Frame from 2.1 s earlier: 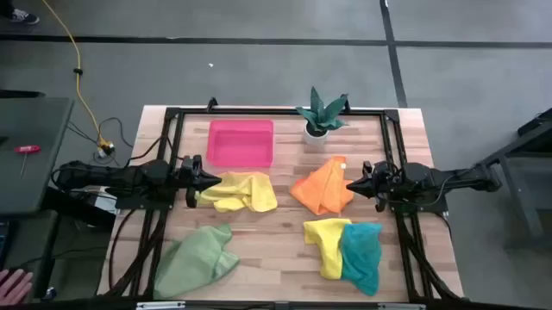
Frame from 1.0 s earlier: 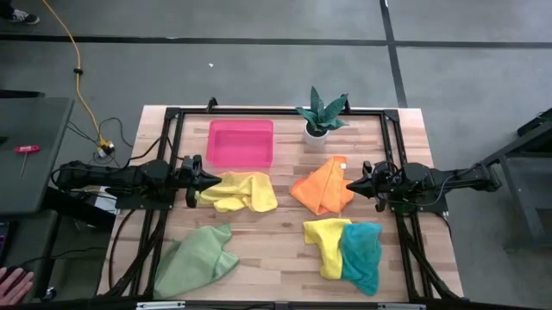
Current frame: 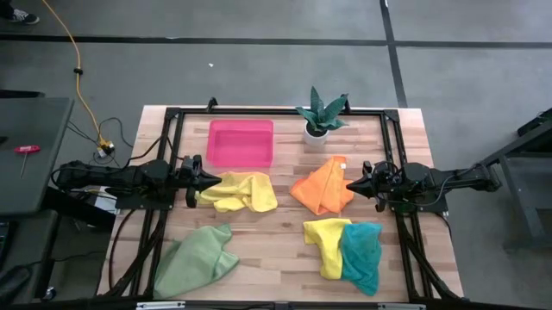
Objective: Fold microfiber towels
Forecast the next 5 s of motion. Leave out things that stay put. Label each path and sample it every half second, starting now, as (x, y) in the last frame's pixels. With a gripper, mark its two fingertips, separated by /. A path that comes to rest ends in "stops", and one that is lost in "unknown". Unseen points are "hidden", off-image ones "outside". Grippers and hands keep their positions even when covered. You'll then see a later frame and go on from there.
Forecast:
yellow microfiber towel: (237, 191) (237, 191) (237, 191) (237, 191) (237, 191) (237, 191) (237, 191) (237, 191) (236, 191) (239, 191) (251, 190)
robot's left gripper: (222, 181)/(222, 181) (222, 181)/(222, 181) (222, 181)/(222, 181) (222, 181)/(222, 181) (214, 159)/(214, 159) (220, 162)/(221, 165) (201, 186)/(205, 195) (195, 194)/(199, 203) (190, 194)/(196, 202) (200, 197)/(200, 197) (222, 187)/(222, 187)

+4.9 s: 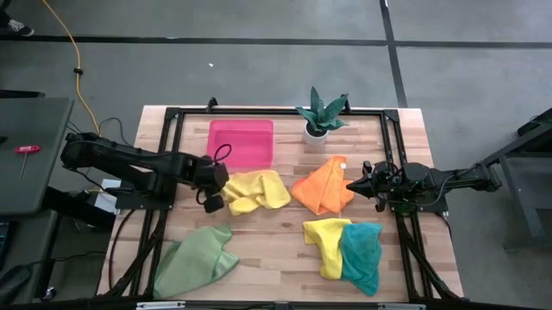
robot's left gripper: (221, 188)/(221, 188) (223, 185)/(223, 185) (223, 185)/(223, 185) (223, 186)/(223, 186) (223, 186)/(223, 186) (223, 186)/(223, 186) (223, 186)/(223, 186) (227, 182)/(227, 183) (229, 183)/(230, 190) (225, 192)/(227, 203) (231, 214)/(233, 225)
robot's right gripper: (346, 187)/(346, 187) (363, 143)/(363, 143) (359, 140)/(359, 140) (306, 176)/(306, 176) (291, 205)/(291, 197) (289, 207)/(287, 199) (288, 199)/(288, 199) (286, 193)/(286, 193) (290, 192)/(290, 192) stops

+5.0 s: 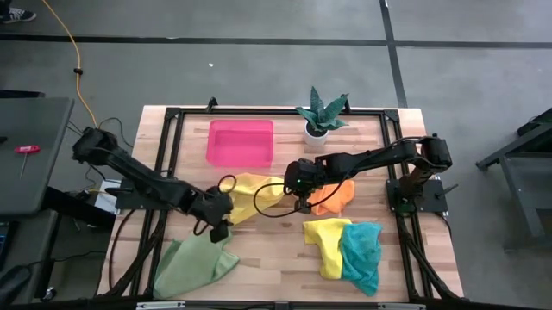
yellow microfiber towel: (249, 195) (248, 195) (252, 181) (256, 166) (258, 164) (258, 180) (259, 192) (260, 203) (261, 206) (260, 202) (260, 201)
robot's left gripper: (231, 214)/(233, 225) (233, 218)/(234, 224) (229, 191)/(229, 191) (218, 152)/(218, 152) (212, 140)/(212, 140) (212, 176)/(212, 176) (215, 227)/(215, 227) (216, 242)/(216, 242) (215, 210)/(215, 210) (218, 197)/(218, 197) (217, 192)/(217, 193)
robot's right gripper: (292, 192)/(292, 192) (291, 192)/(291, 192) (293, 181)/(293, 181) (301, 164)/(301, 164) (305, 154)/(305, 154) (304, 190)/(304, 190) (305, 229)/(305, 229) (307, 239)/(307, 239) (294, 196)/(294, 196) (295, 189)/(295, 189) (294, 187)/(294, 187)

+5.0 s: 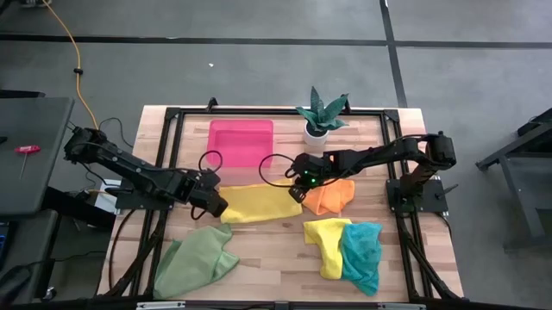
yellow microfiber towel: (260, 201) (260, 201) (260, 201) (260, 201) (252, 199) (244, 196) (244, 196) stops
robot's left gripper: (217, 192)/(217, 193) (208, 182)/(213, 188) (223, 195)/(226, 201) (227, 202)/(227, 202) (214, 196)/(214, 196) (211, 192)/(211, 192) (211, 190)/(212, 192) (210, 190)/(214, 198) (202, 187)/(210, 192) (201, 193)/(211, 195) (200, 196)/(209, 198)
robot's right gripper: (294, 187)/(294, 187) (291, 177)/(297, 171) (300, 173)/(305, 164) (299, 175)/(304, 167) (298, 174)/(304, 166) stops

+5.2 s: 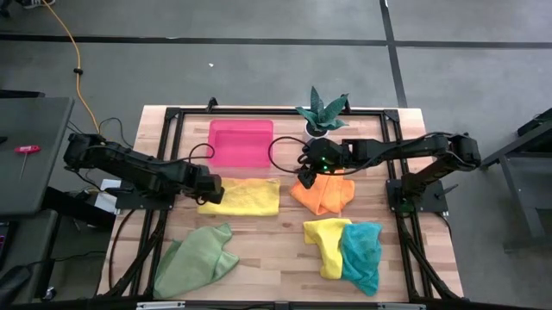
yellow microfiber towel: (239, 196) (237, 194) (230, 189) (237, 191) (244, 193) (250, 195) (253, 195) (253, 195) (253, 195) (254, 195) (251, 188)
robot's left gripper: (202, 196)/(206, 198) (205, 189)/(205, 189) (201, 179)/(201, 179) (214, 180)/(214, 180) (246, 193)/(246, 193) (261, 198)/(262, 199) (263, 196)/(268, 199) (237, 183)/(243, 188) (229, 192)/(237, 193) (237, 196)/(243, 197) (245, 193)/(245, 193)
robot's right gripper: (296, 171)/(302, 163) (296, 168)/(303, 161) (293, 167)/(300, 160) (289, 165)/(296, 158) (286, 163)/(293, 157) stops

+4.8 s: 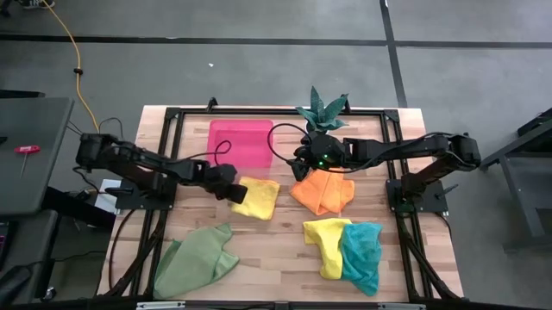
yellow microfiber towel: (254, 197) (246, 175) (248, 128) (241, 135) (235, 142) (231, 146) (230, 146) (229, 146) (231, 145) (236, 143) (241, 142)
pink plastic tray: (241, 143) (241, 143) (241, 143) (241, 143) (241, 143) (241, 143) (241, 143) (241, 143) (243, 142) (248, 140) (252, 138)
robot's left gripper: (241, 197)/(242, 197) (245, 168)/(245, 168) (248, 124)/(248, 124) (242, 138)/(242, 138) (222, 142)/(222, 142) (223, 144)/(224, 145) (224, 132)/(230, 137) (237, 147)/(237, 147) (239, 152)/(239, 152) (251, 147)/(251, 147) (255, 139)/(255, 139)

